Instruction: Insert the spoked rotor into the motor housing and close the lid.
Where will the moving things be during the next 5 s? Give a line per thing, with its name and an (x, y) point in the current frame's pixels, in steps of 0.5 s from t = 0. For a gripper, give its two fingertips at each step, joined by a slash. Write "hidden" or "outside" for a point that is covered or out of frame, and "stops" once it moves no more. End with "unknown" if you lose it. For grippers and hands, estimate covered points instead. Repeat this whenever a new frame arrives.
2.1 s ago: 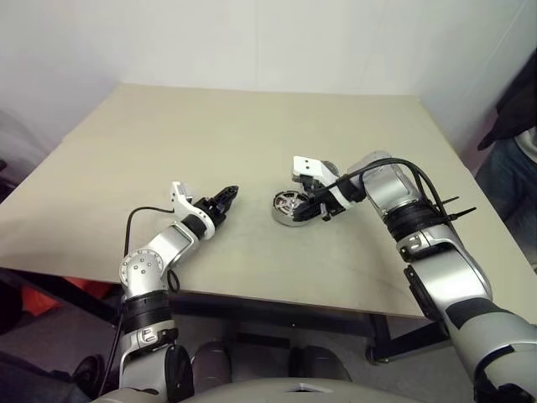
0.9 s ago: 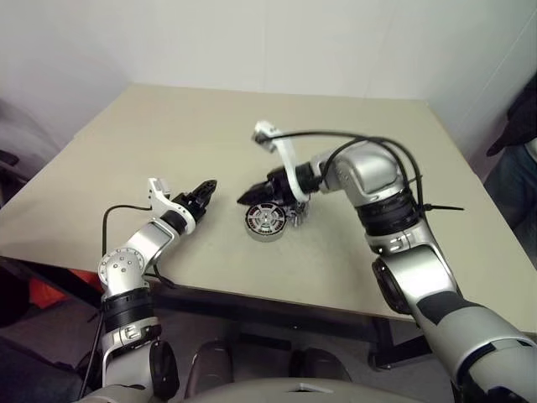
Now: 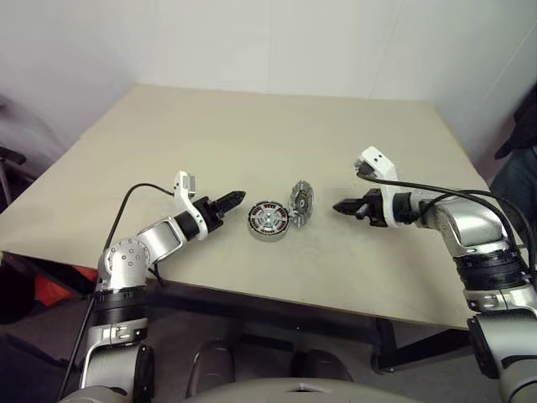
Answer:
round gray housing lid: (302, 202) (288, 199) (272, 223) (273, 221) (271, 221) (268, 222) (268, 222) (268, 221) (268, 220) (267, 218) (266, 215)
left gripper: (245, 192)/(243, 196) (240, 197)/(237, 201) (223, 191)/(221, 196) (231, 196)/(228, 200) (234, 203)/(232, 207) (231, 202)/(228, 207) (226, 200)/(224, 204) (223, 201)/(221, 205) (222, 204)/(220, 208) (220, 203)/(218, 208) (218, 203)/(216, 207)
right gripper: (333, 207)/(336, 209) (292, 197)/(294, 200) (270, 217)/(274, 218) (278, 207)/(281, 203) (265, 227)/(279, 207) (257, 225)/(272, 203) (260, 228)/(274, 202) (259, 219)/(275, 192) (257, 232)/(270, 204) (255, 225)/(269, 201) (254, 219)/(267, 198)

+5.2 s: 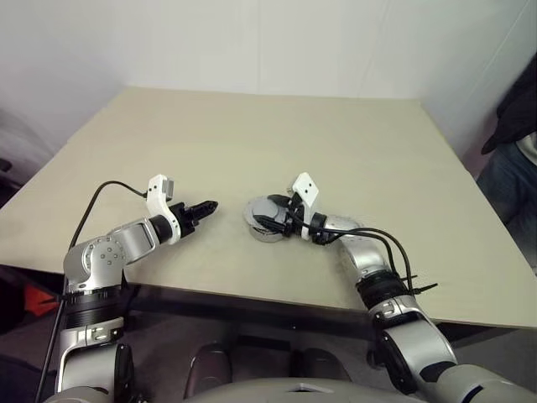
left gripper: (217, 202)/(216, 207) (217, 203)/(216, 207) (217, 203)/(216, 207) (217, 203)/(215, 207) (218, 203)/(215, 207) (218, 202)/(216, 206) (218, 201)/(216, 206) (246, 201)/(243, 205) (269, 210)/(265, 214) stops
right gripper: (253, 217)/(267, 196) (258, 219)/(270, 199) (257, 220)/(270, 199) (257, 221)/(269, 200) (257, 222)/(269, 201) (257, 222)/(269, 201) (257, 223)/(269, 201) (258, 224)/(271, 202) (258, 225)/(271, 202) (265, 219)/(279, 196) (279, 199)/(294, 179)

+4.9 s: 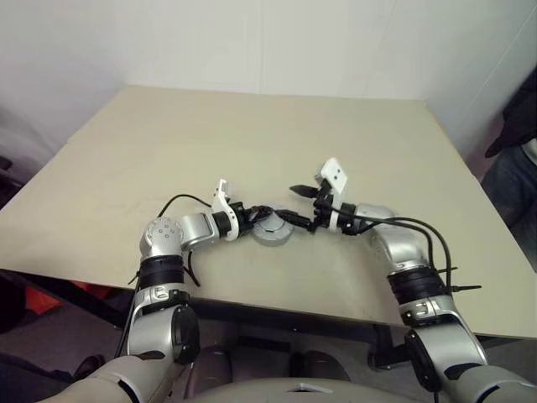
left gripper: (273, 210)/(268, 214) (263, 208)/(260, 213) (252, 210)/(248, 215) (248, 205)/(244, 210) (245, 202)/(242, 207) (242, 204)/(238, 208) (241, 202)/(237, 207) (248, 194)/(245, 199) (271, 194)/(268, 199) (271, 204)/(268, 208) (272, 213)/(268, 217)
right gripper: (274, 211)/(289, 188) (288, 199)/(297, 194) (286, 213)/(291, 215) (284, 209)/(288, 212) (278, 216)/(289, 202) (271, 225)/(286, 199) stops

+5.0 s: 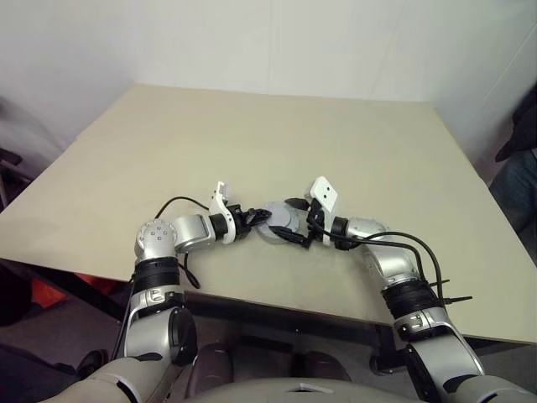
round gray motor housing: (278, 224) (277, 224) (276, 224) (274, 221) (271, 217) (267, 207) (262, 194) (258, 181) (253, 167) (248, 161) (249, 163)
round gray housing lid: (278, 219) (277, 219) (276, 219) (274, 215) (272, 211) (268, 201) (262, 188) (257, 174) (253, 159) (248, 154) (248, 155)
left gripper: (272, 213)/(268, 217) (271, 212)/(267, 216) (268, 210)/(265, 214) (264, 208)/(260, 212) (259, 205)/(255, 210) (246, 195)/(243, 200) (229, 181)/(227, 186) (215, 167)/(215, 175) (217, 159)/(222, 178) (227, 151)/(237, 177) (241, 146)/(246, 179)
right gripper: (269, 227)/(284, 201) (284, 190)/(301, 183) (286, 221)/(296, 228) (276, 216)/(286, 225) (268, 210)/(278, 221) (264, 198)/(273, 212) (262, 182)/(269, 199) (259, 167)/(265, 186) (256, 152)/(262, 174) (250, 145)/(258, 170) (249, 147)/(258, 170)

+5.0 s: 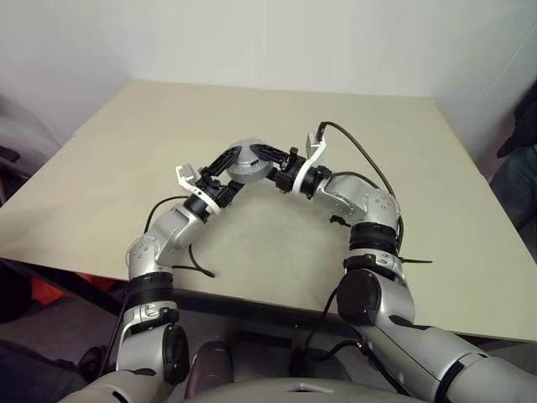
round gray motor housing: (249, 163) (248, 162) (236, 166) (172, 181) (168, 192) (166, 202) (173, 204) stops
round gray housing lid: (248, 155) (248, 153) (236, 159) (171, 175) (167, 186) (165, 196) (173, 199) stops
left gripper: (241, 146)/(246, 179) (240, 149)/(241, 175) (229, 154)/(230, 179) (166, 172)/(172, 193) (162, 181)/(168, 204) (165, 194)/(169, 218) (198, 215)/(190, 233) (249, 216)/(226, 204) (250, 210)/(226, 198) (251, 205)/(226, 192) (251, 200)/(226, 188)
right gripper: (249, 147)/(258, 170) (250, 142)/(259, 168) (256, 135)/(267, 166) (268, 144)/(277, 167) (268, 144)/(277, 168) (270, 146)/(280, 169) (283, 167)/(296, 177) (319, 229)/(328, 205) (317, 225)/(327, 201) (314, 220)/(326, 196) (314, 218)/(326, 194)

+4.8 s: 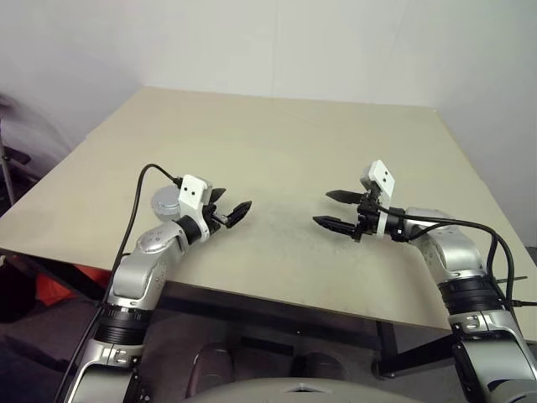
left gripper: (252, 201)/(227, 189) (250, 199)/(225, 187) (249, 198)/(224, 187) (249, 196)/(224, 184) (251, 193)/(225, 182) (251, 191)/(226, 181) stops
right gripper: (313, 217)/(326, 194) (313, 216)/(326, 193) (312, 214)/(326, 192) (310, 211)/(326, 189) (311, 206)/(327, 184) (310, 205)/(327, 185) stops

